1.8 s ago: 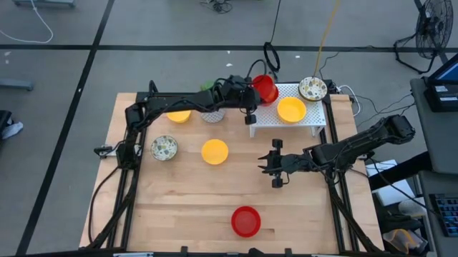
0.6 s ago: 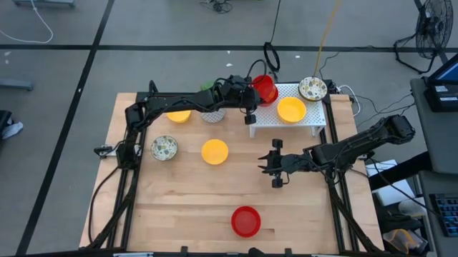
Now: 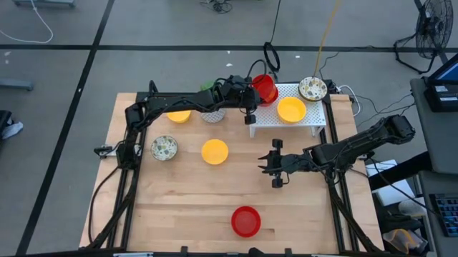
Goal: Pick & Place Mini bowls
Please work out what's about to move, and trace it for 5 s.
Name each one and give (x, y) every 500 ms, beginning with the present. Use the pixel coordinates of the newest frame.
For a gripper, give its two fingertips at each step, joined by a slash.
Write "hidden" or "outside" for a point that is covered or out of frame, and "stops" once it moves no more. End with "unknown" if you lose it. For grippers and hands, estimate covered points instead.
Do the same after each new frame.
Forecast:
robot's left gripper: (265, 101)/(265, 102) (263, 97)/(264, 98) (263, 96)/(263, 97) (263, 94)/(263, 98) (267, 87)/(269, 94) (228, 146)/(228, 152) (215, 176)/(214, 181) (204, 168)/(203, 173) (211, 166)/(210, 171) (221, 161)/(219, 166) (217, 161)/(216, 166)
robot's right gripper: (258, 166)/(258, 160) (258, 166)/(258, 160) (258, 166)/(258, 160) (258, 166)/(258, 160) (258, 166)/(258, 160) (257, 166)/(258, 160) (254, 165)/(255, 159) (252, 172)/(252, 166) stops

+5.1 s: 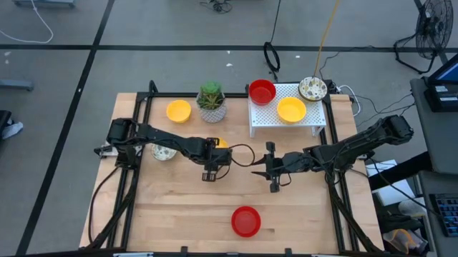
yellow mini bowl: (215, 151) (227, 167) (240, 180) (248, 182) (250, 181) (261, 171) (275, 132) (284, 112) (289, 105) stops
robot's left gripper: (217, 160)/(216, 165) (221, 172)/(221, 172) (238, 191)/(238, 191) (238, 193)/(238, 193) (242, 189)/(238, 195) (246, 156)/(244, 169) (244, 147)/(245, 158) (242, 142)/(244, 152) stops
robot's right gripper: (251, 172)/(251, 166) (253, 173)/(252, 167) (253, 191)/(251, 186) (250, 196)/(248, 191) (251, 194)/(251, 194) (263, 186)/(263, 185) (272, 143)/(272, 143) (283, 106)/(283, 106) (285, 104)/(285, 104) (281, 109)/(281, 109) (278, 112)/(279, 110)

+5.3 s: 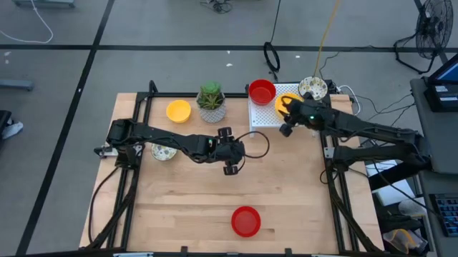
yellow mini bowl: (179, 111) (179, 111) (179, 111) (179, 111) (180, 113) (179, 115) (178, 117) (177, 120) (191, 126) (210, 159) (220, 199)
robot's left gripper: (238, 144)/(240, 154) (208, 147)/(209, 155) (184, 139)/(186, 145) (184, 130)/(186, 133) (184, 120)/(188, 125) (178, 116)/(186, 123) (181, 122)/(187, 128) (185, 127)/(186, 127) (196, 134)/(197, 134) (216, 170)/(215, 170) (208, 215)/(208, 216)
robot's right gripper: (279, 110)/(282, 106) (276, 126)/(277, 121) (275, 138)/(274, 132) (273, 139)/(273, 133) (272, 138)/(272, 132) (272, 137)/(272, 132) (272, 137)/(272, 132) (272, 137)/(272, 132) (272, 138)/(272, 133) (263, 161)/(261, 155) (258, 188)/(254, 182)

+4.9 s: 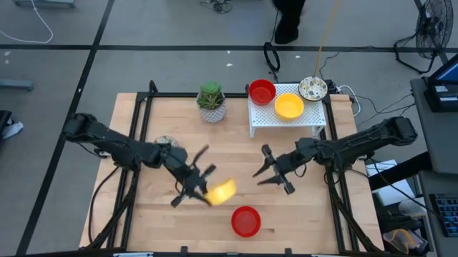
yellow mini bowl: (220, 192) (219, 212) (221, 212) (223, 210) (224, 211) (226, 201) (235, 187) (251, 165) (273, 125) (292, 100) (291, 100)
robot's left gripper: (212, 206)/(212, 206) (207, 224)/(207, 224) (207, 224)/(207, 224) (208, 221)/(208, 221) (211, 217)/(209, 218) (221, 210)/(211, 217) (234, 189)/(223, 203) (240, 149)/(240, 164) (239, 149)/(240, 163) (237, 150)/(239, 164) (235, 152)/(237, 165)
robot's right gripper: (257, 184)/(254, 177) (251, 196)/(247, 190) (242, 203)/(237, 197) (238, 211)/(233, 206) (239, 212)/(238, 212) (236, 206)/(236, 206) (239, 192)/(239, 192) (255, 179)/(255, 179) (268, 134)/(268, 134) (285, 109)/(285, 109) (281, 110)/(281, 110)

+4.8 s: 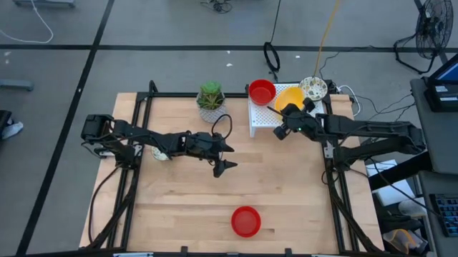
robot's left gripper: (235, 151)/(237, 165) (235, 152)/(237, 165) (235, 152)/(237, 165) (234, 152)/(237, 165) (206, 174)/(209, 186) (181, 172)/(185, 184) (186, 161)/(190, 169) (185, 148)/(191, 157) (174, 148)/(180, 154) (167, 156)/(173, 162) (166, 157)/(171, 162)
robot's right gripper: (281, 111)/(281, 111) (281, 110)/(281, 110) (281, 111)/(282, 110) (279, 111)/(283, 107) (282, 107)/(287, 101) (282, 106)/(287, 101) (271, 114)/(275, 108) (271, 117)/(274, 112) stops

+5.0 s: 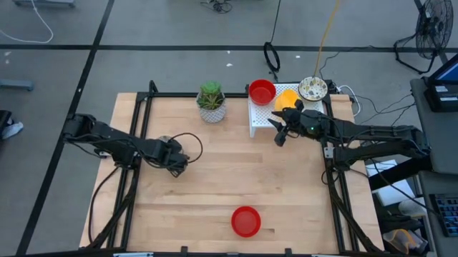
floral patterned mini bowl: (167, 148) (193, 155) (211, 157) (230, 160) (233, 158) (235, 158) (235, 157) (235, 156) (236, 155) (246, 145) (276, 114)
robot's left gripper: (166, 157)/(171, 162) (200, 167)/(200, 167) (218, 171)/(218, 173) (230, 171)/(229, 172) (233, 170)/(233, 172) (235, 164)/(234, 175) (227, 165)/(228, 179) (220, 172)/(220, 184) (219, 178)/(218, 189) stops
robot's right gripper: (268, 119)/(271, 113) (265, 130)/(267, 124) (254, 156)/(255, 149) (247, 163)/(247, 156) (248, 165)/(249, 158) (251, 166)/(251, 158) (244, 175)/(243, 166) (237, 174)/(237, 166) (235, 167)/(236, 162) (235, 165)/(235, 165) (280, 112)/(281, 111)

